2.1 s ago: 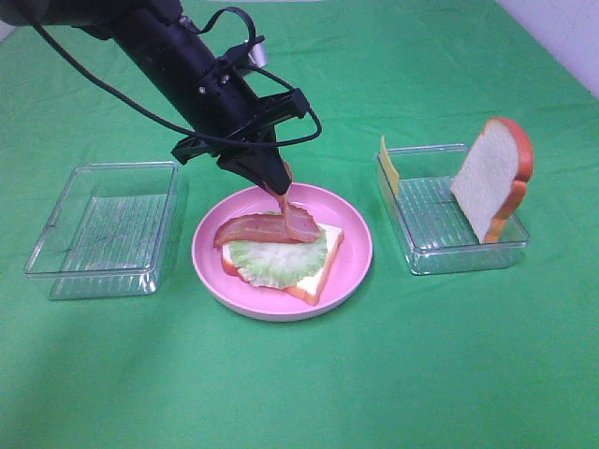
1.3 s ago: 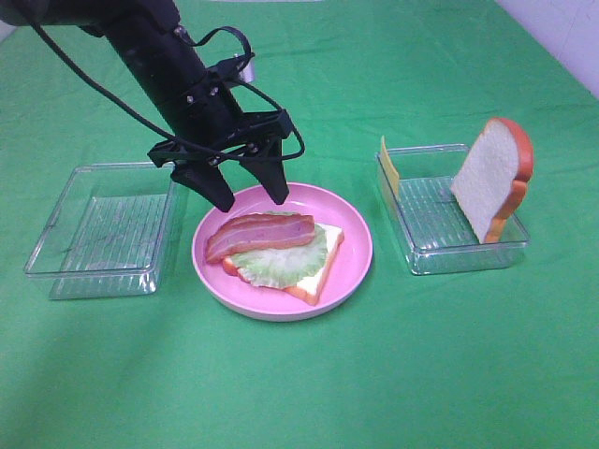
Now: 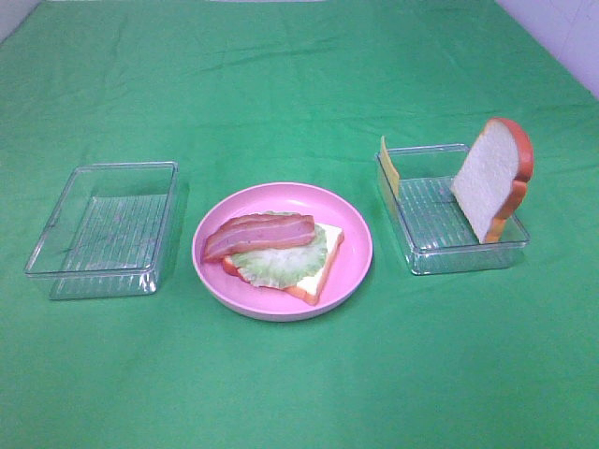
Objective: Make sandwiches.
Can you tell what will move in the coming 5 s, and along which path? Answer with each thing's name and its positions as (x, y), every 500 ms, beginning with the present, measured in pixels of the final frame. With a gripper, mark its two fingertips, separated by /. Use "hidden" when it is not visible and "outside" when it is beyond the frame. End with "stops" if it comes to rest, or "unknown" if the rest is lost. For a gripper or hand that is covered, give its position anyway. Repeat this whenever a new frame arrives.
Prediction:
right gripper: outside outside outside outside outside outside (336, 131)/(400, 131) (337, 143)/(398, 144) (341, 163)/(394, 165) (353, 174)/(391, 174) (354, 168)/(390, 168)

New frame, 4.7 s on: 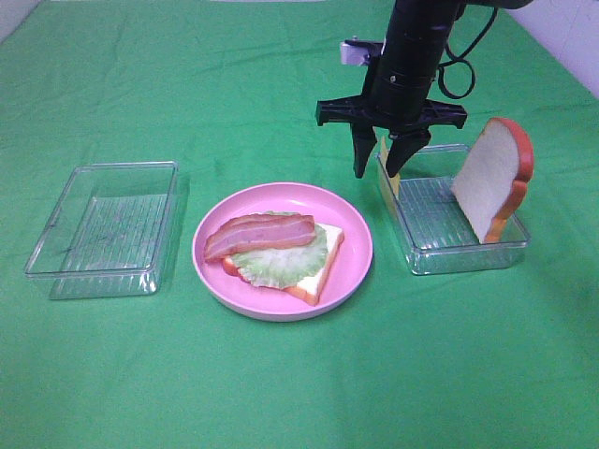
yellow cheese slice: (388, 172) (388, 172) (388, 172) (388, 172) (388, 172) (390, 172) (373, 147) (277, 164) (278, 190) (280, 216) (281, 235)
right gripper: (358, 177)/(390, 176) (351, 164)/(390, 164) (353, 147)/(400, 146) (365, 157)/(409, 156) (372, 177)/(402, 175) (384, 173)/(392, 170) (369, 135)/(377, 133) (278, 157)/(289, 152) (275, 179)/(303, 170) (273, 202)/(317, 189) (285, 199)/(342, 180)

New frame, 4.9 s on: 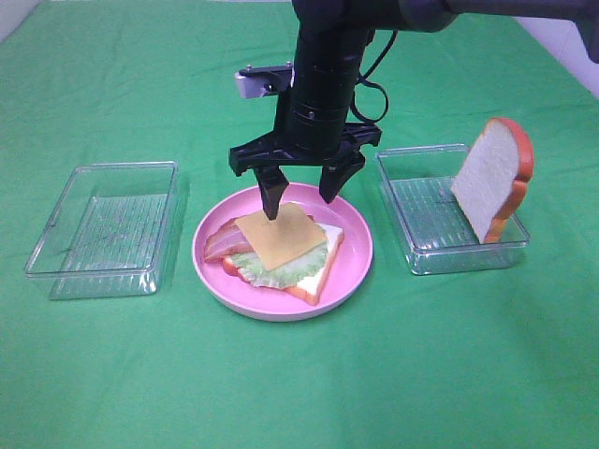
white bread slice: (493, 179) (493, 179) (493, 179) (493, 179) (493, 179) (493, 179) (471, 154) (448, 128) (343, 158) (271, 195) (257, 211)
right gripper: (271, 219)/(328, 202) (321, 144)/(381, 120) (405, 92)/(469, 75) (472, 101)/(538, 95) (486, 134)/(549, 131) (481, 165)/(538, 162) (471, 143)/(515, 138) (460, 116)/(491, 110) (365, 145)/(391, 156) (297, 185)/(325, 199) (282, 202)/(309, 217)

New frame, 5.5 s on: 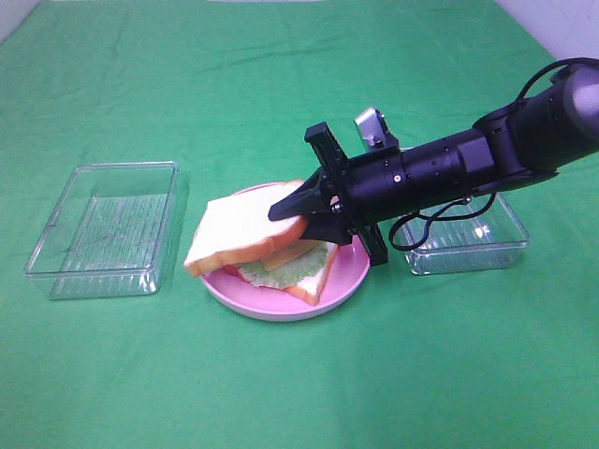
white bread slice: (247, 227) (259, 245) (268, 249) stops
right gripper: (270, 217)/(296, 235) (264, 222)/(312, 260) (280, 236)/(329, 264) outside outside outside outside outside outside outside outside

